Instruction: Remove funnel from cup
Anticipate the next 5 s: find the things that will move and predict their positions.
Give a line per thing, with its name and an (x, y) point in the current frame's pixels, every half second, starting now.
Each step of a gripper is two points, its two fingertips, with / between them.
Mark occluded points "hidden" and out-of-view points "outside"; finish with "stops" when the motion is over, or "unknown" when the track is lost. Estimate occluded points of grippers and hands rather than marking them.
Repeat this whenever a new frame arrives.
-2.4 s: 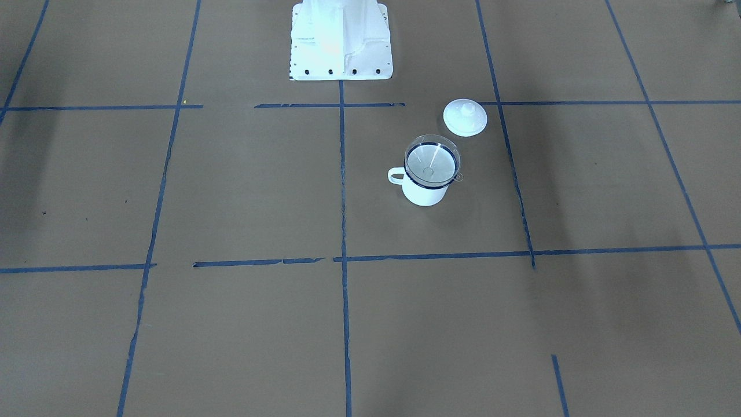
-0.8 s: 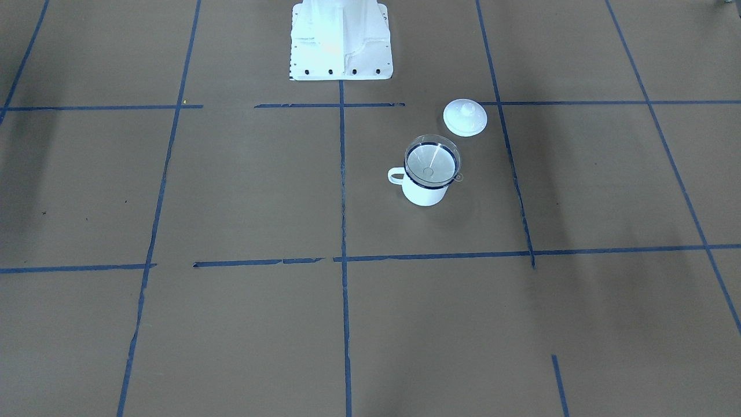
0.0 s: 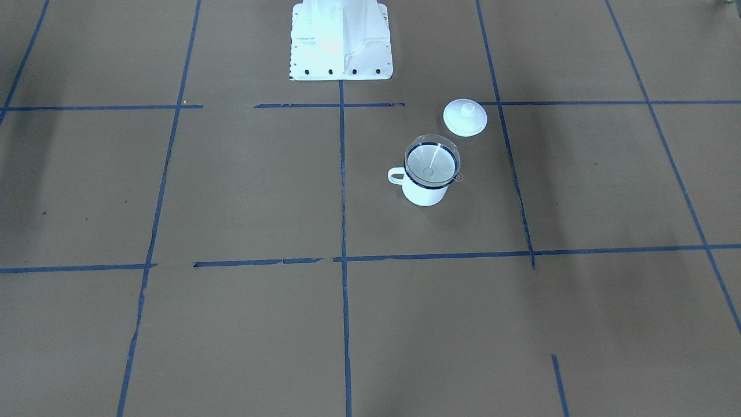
black two-finger gripper: outside outside outside (696, 143)/(718, 146) (582, 133)/(615, 137) (469, 123)/(514, 128) (437, 138)/(482, 141) (440, 145)/(474, 148) (446, 151)/(467, 153) (453, 158)/(461, 159) (466, 152)/(472, 154)

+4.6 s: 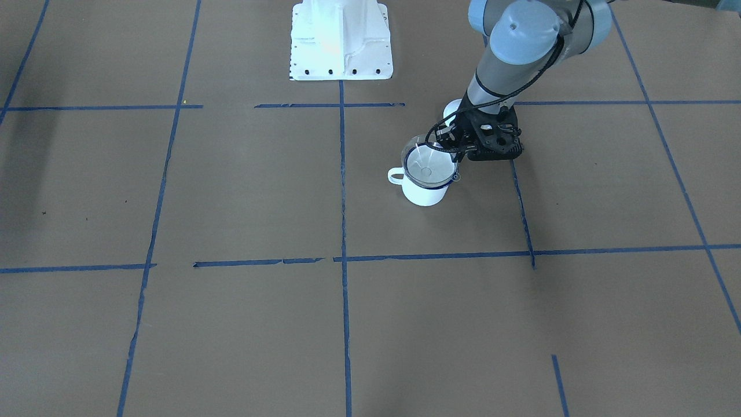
clear plastic funnel: (430, 163) (440, 158) (449, 189) (457, 224) (460, 265) (464, 307) (464, 330) stops
black two-finger gripper: (454, 159)/(460, 160) (469, 151)/(474, 153) (478, 183)/(484, 185) (486, 220)/(493, 222) (486, 258)/(493, 260) (486, 296)/(493, 298) (485, 319)/(496, 320) (479, 321)/(501, 319) (471, 301)/(509, 297) (479, 232)/(523, 229) (482, 174)/(529, 170)

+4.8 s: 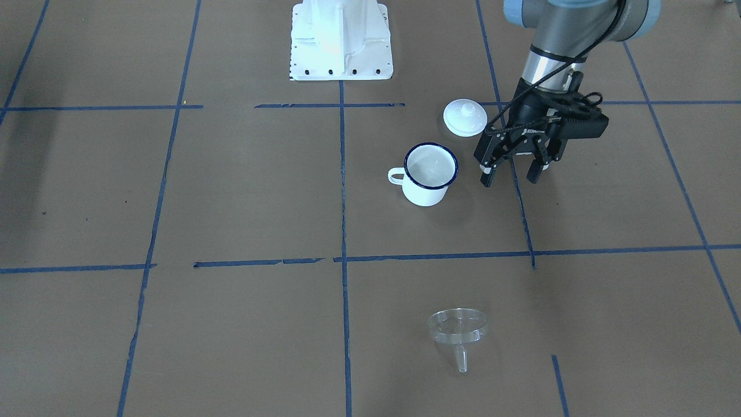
white round lid: (465, 117) (465, 117) (465, 117) (465, 117) (465, 117) (465, 117) (464, 117) (457, 116) (450, 115) (443, 118) (438, 142)
black two-finger gripper: (485, 184)/(533, 181) (475, 149)/(520, 145) (465, 116)/(507, 111) (457, 114)/(492, 111) (450, 112)/(479, 110) (456, 112)/(477, 110) (460, 111)/(474, 110) (452, 109)/(468, 107) (445, 107)/(461, 105) (438, 109)/(456, 106) (433, 133)/(451, 131)

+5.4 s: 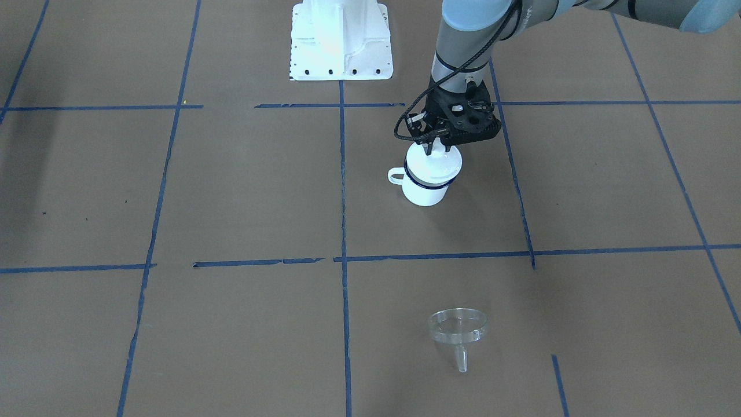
black two-finger gripper: (428, 153)/(447, 151) (426, 154)/(443, 151) (424, 154)/(441, 151) (425, 154)/(442, 150) (424, 153)/(441, 150) (417, 152)/(447, 149) (412, 151)/(454, 148) (478, 154)/(523, 151) (581, 158)/(629, 156) outside outside

